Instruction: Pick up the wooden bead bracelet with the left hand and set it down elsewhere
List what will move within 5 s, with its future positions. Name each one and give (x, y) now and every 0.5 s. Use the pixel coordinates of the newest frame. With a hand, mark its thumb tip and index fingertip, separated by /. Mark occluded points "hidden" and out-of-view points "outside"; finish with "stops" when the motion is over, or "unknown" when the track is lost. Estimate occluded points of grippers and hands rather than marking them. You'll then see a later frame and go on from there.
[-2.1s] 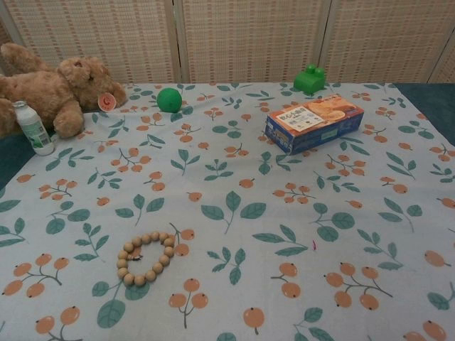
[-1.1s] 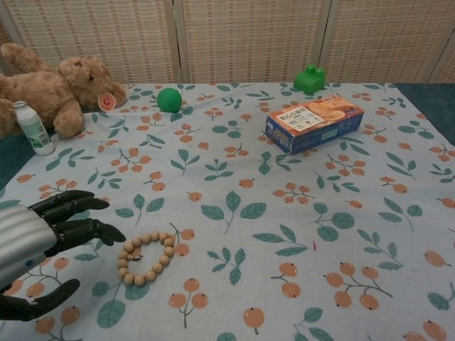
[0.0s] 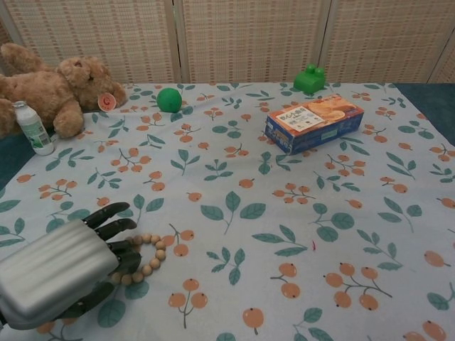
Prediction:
wooden bead bracelet: (138, 259) (126, 254) (105, 238) (71, 193) (68, 143) (68, 76) (56, 66) (51, 89) (54, 100) (60, 103) (70, 106)
left robot hand: (112, 286)/(128, 270) (107, 276)/(117, 262) (100, 240)/(100, 234) (78, 186)/(84, 178) (74, 130)/(74, 128) (63, 53)/(70, 56) (38, 32)/(65, 46) (34, 51)/(62, 75) (47, 70)/(61, 85) (53, 79)/(67, 89) (61, 82)/(76, 92)

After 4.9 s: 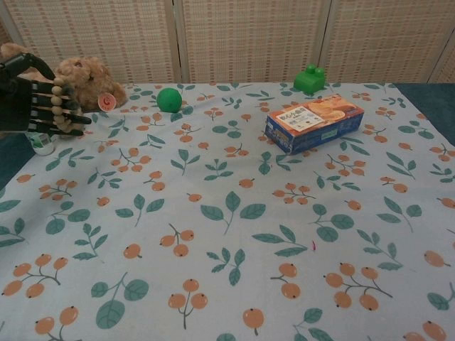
wooden bead bracelet: (66, 105) (83, 108) (89, 112) (90, 116) (87, 114) (85, 118) (91, 134) (98, 152) (107, 189) (122, 204) (122, 204)
left robot hand: (53, 78)/(73, 91) (90, 95)/(89, 97) (68, 71)/(98, 99) (80, 83)/(98, 102) (82, 91)/(94, 101) (84, 105)/(95, 108) (92, 120)/(115, 128) (92, 151)/(124, 153) (98, 196)/(123, 205) (90, 207)/(120, 174) (54, 167)/(58, 136)

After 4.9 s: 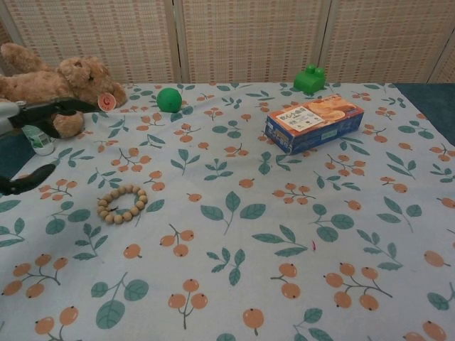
robot's left hand: (71, 147) outside outside outside outside outside outside outside outside outside outside

